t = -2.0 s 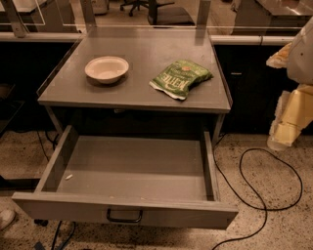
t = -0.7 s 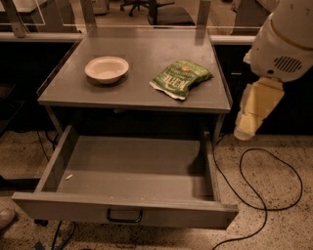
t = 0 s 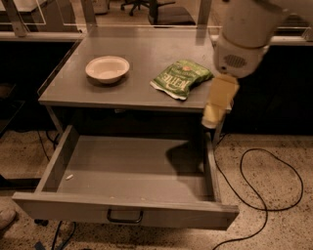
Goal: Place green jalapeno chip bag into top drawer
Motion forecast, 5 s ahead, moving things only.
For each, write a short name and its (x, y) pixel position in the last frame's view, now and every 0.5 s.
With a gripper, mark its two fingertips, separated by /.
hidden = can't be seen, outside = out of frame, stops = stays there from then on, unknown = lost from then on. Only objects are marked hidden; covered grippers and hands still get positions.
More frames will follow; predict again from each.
robot gripper with yellow fingers: (209, 125)/(224, 58) (200, 116)/(220, 54) (184, 105)/(206, 51) (167, 95)/(191, 47) (163, 96)/(191, 49) (159, 91)/(197, 50) (157, 86)/(198, 48) (159, 86)/(198, 50) (163, 88)/(202, 57) (166, 91)/(202, 64) (168, 89)/(198, 67)

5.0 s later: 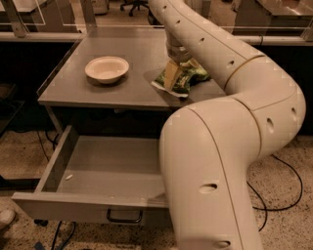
green jalapeno chip bag: (181, 78) (185, 74) (188, 72) (187, 70) (187, 58) (187, 49) (185, 50) (184, 58) (181, 70) (182, 74) (181, 88)
robot gripper with yellow fingers: (168, 89)/(198, 67) (180, 83)/(193, 70) (187, 80)/(191, 73) (187, 75)/(191, 69) (187, 63)/(191, 58) (188, 55)/(192, 50) (186, 56)/(190, 50) (186, 64)/(190, 58) (184, 76)/(187, 70) (185, 81)/(188, 74) (184, 94)/(187, 87)

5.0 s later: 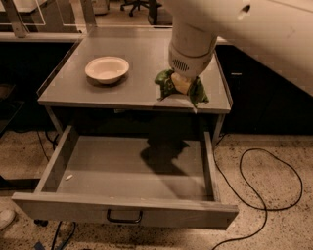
green jalapeno chip bag: (181, 88) (180, 99) (179, 108) (173, 128) (169, 142) (160, 156) (154, 164) (150, 168) (147, 172) (145, 176) (144, 178)
robot gripper with yellow fingers: (184, 94)/(187, 87) (183, 104)/(186, 97) (183, 114)/(186, 107) (177, 134)/(180, 127) (173, 147)/(176, 140) (163, 161)/(166, 154) (156, 168)/(159, 162) (151, 172)/(154, 165) (148, 175)/(151, 169) (146, 179)/(149, 173) (145, 181)/(148, 174)

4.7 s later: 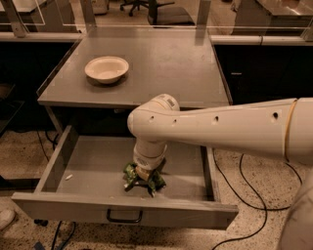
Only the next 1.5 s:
robot gripper with yellow fingers: (145, 180)/(149, 174) (145, 182)/(148, 174) (142, 184)/(150, 172) (140, 187)/(151, 170)

